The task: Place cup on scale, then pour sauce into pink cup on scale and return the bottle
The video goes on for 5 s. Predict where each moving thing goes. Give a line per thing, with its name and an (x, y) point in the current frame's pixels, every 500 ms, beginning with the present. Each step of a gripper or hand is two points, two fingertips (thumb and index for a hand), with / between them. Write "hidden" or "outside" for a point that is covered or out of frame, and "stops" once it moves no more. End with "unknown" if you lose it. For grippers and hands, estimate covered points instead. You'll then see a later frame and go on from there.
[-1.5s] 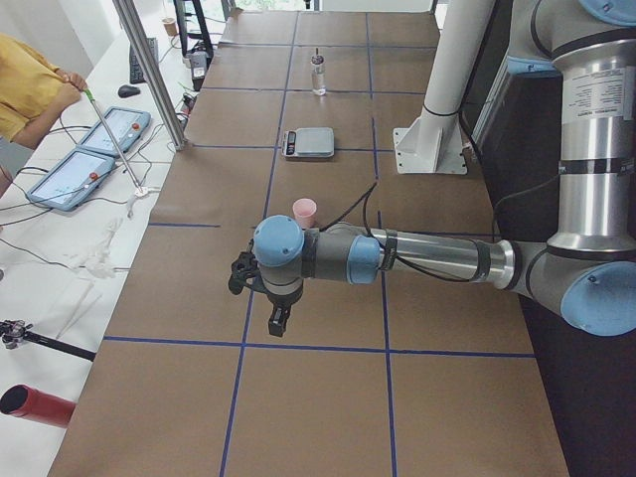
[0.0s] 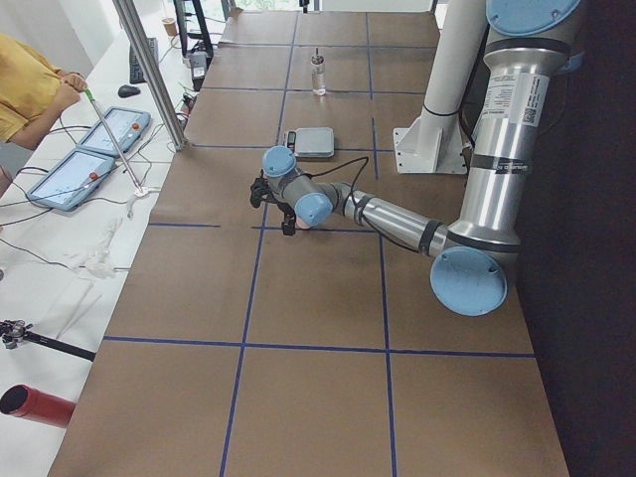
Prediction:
pink cup: (305, 213) (305, 213) (304, 205) (302, 196) (301, 180) (299, 132) (303, 131) stops
robot's left gripper: (293, 233)/(299, 208) (297, 230)/(302, 207) (302, 232)/(307, 210) (306, 227)/(308, 216) (301, 188)/(301, 187) (302, 137)/(302, 136) (309, 132)/(309, 131) (310, 135)/(310, 134) (312, 136)/(312, 136) (315, 133)/(315, 121) (310, 138)/(310, 125)
robot's right gripper: (306, 13)/(302, 8) (307, 15)/(302, 9) (306, 15)/(302, 9) (306, 15)/(302, 9) (306, 16)/(302, 10) (306, 23)/(300, 17) (305, 26)/(299, 20) (305, 26)/(299, 21) (306, 27)/(300, 22) (311, 34)/(305, 29) (322, 49)/(315, 45)

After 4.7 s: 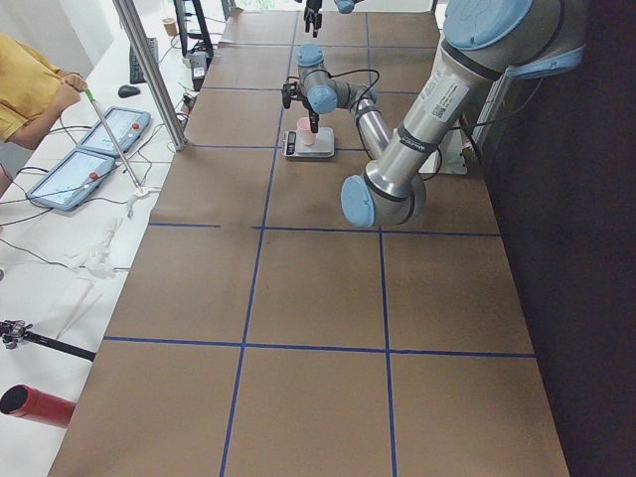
robot's left gripper: (316, 133)/(316, 120) (306, 141)/(306, 128) (302, 147)/(302, 133) (300, 147)/(300, 134) (299, 148)/(299, 134) stops
robot's right gripper: (315, 38)/(308, 33) (325, 54)/(319, 51) (334, 69)/(327, 65) (337, 82)/(330, 77) (332, 79)/(326, 72) (331, 77)/(326, 67) (330, 79)/(326, 69) (328, 79)/(325, 68) (326, 80)/(324, 70) stops

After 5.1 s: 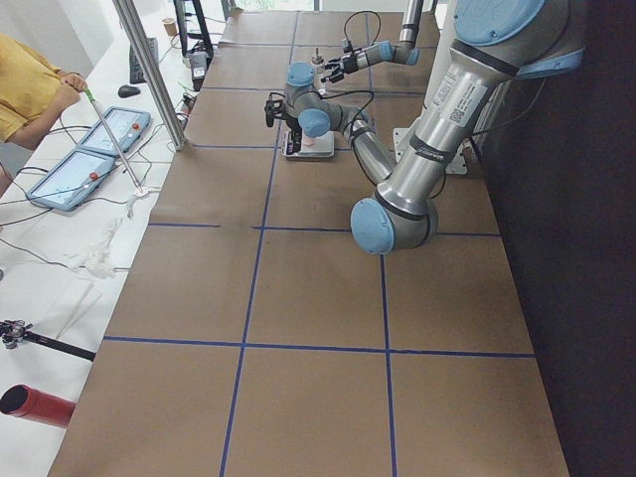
clear glass sauce bottle: (318, 75) (318, 75) (318, 75) (318, 75) (317, 75) (315, 77) (312, 83) (310, 89) (306, 91) (304, 92) (302, 88)
hand on the left: (75, 86)/(79, 94) (74, 83)/(79, 90) (67, 72)/(73, 79) (66, 69)/(74, 74) (64, 67)/(71, 72) (59, 66)/(67, 71) (54, 67)/(61, 71) stops
hand on the right: (75, 81)/(84, 89) (76, 80)/(84, 88) (79, 78)/(86, 85) (80, 77)/(88, 82) (75, 75)/(81, 81) (68, 74)/(71, 81) (62, 75)/(63, 83) stops
robot's left gripper: (297, 152)/(297, 139) (297, 153)/(297, 139) (297, 153)/(297, 140) (297, 153)/(297, 140) (297, 153)/(297, 140) (298, 155)/(297, 141) (298, 157)/(299, 143) (294, 168)/(296, 154) (294, 172)/(296, 158) stops
robot's right gripper: (321, 80)/(320, 70) (318, 82)/(317, 72) (316, 83)/(315, 73) (315, 83)/(315, 73) (312, 83)/(312, 75) (309, 85)/(308, 75) (300, 95)/(299, 83) (295, 100)/(293, 85) (296, 97)/(294, 81) (299, 96)/(296, 82) (298, 92)/(295, 79)

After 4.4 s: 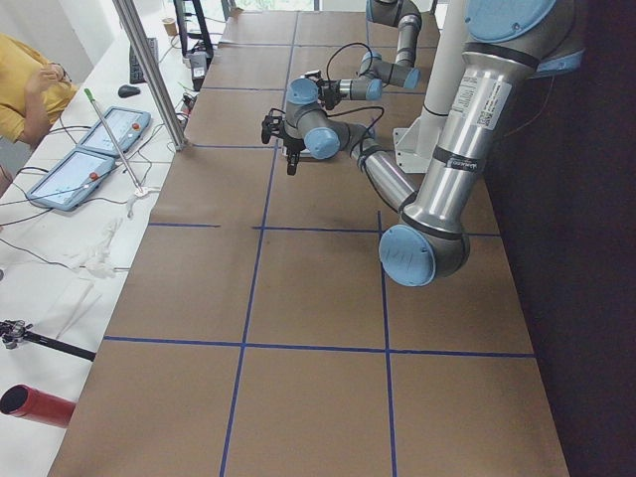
clear glass sauce bottle: (304, 93) (302, 89) (302, 85) (301, 81) (302, 75) (303, 70) (304, 66) (305, 68) (308, 71) (311, 71) (313, 70)
robot's right gripper: (299, 97)/(296, 82) (298, 93)/(295, 80) (297, 88)/(294, 78) (296, 85)/(293, 76) (296, 81)/(292, 72) (296, 75)/(293, 66) (297, 70)/(294, 59) (299, 75)/(297, 60) (303, 85)/(301, 69) (306, 89)/(306, 76) (308, 80)/(310, 74)

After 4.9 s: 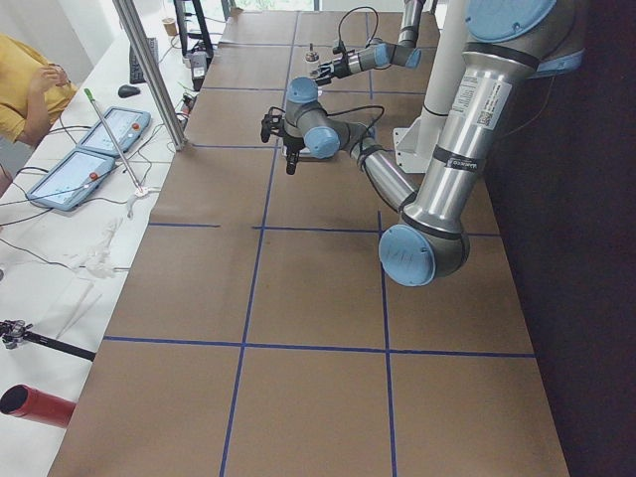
robot's left gripper: (291, 174)/(294, 159) (291, 175)/(294, 157) (290, 176)/(294, 154) (290, 175)/(293, 154) (290, 175)/(293, 153) (290, 173)/(294, 152) (290, 173)/(294, 152) (290, 174)/(294, 152) (282, 183)/(289, 161) (264, 203)/(277, 181) (253, 232)/(266, 208)
robot's right gripper: (307, 82)/(309, 75) (310, 80)/(312, 74) (310, 82)/(313, 76) (309, 82)/(312, 76) (310, 82)/(314, 73) (314, 84)/(317, 74) (324, 85)/(325, 75) (330, 75)/(331, 63) (334, 70)/(333, 58) (325, 64)/(324, 52) (314, 44)/(312, 33)

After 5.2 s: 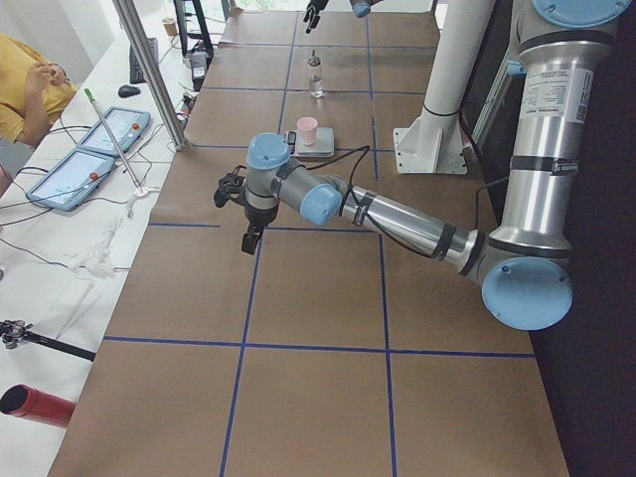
robot's left gripper: (252, 253)/(265, 227) (252, 285)/(266, 255) (251, 307)/(266, 275) (261, 327)/(272, 293) (271, 332)/(281, 298) (281, 315)/(289, 280) (282, 311)/(290, 276) (287, 321)/(294, 285) (279, 336)/(288, 300) (276, 333)/(285, 297) (272, 329)/(281, 294)
robot's right gripper: (308, 33)/(305, 22) (301, 7)/outside (310, 3)/outside (317, 7)/outside (319, 9)/(318, 0) (322, 14)/(318, 6) (325, 18)/(321, 12) (321, 18)/(318, 11) (318, 16)/(314, 8) stops

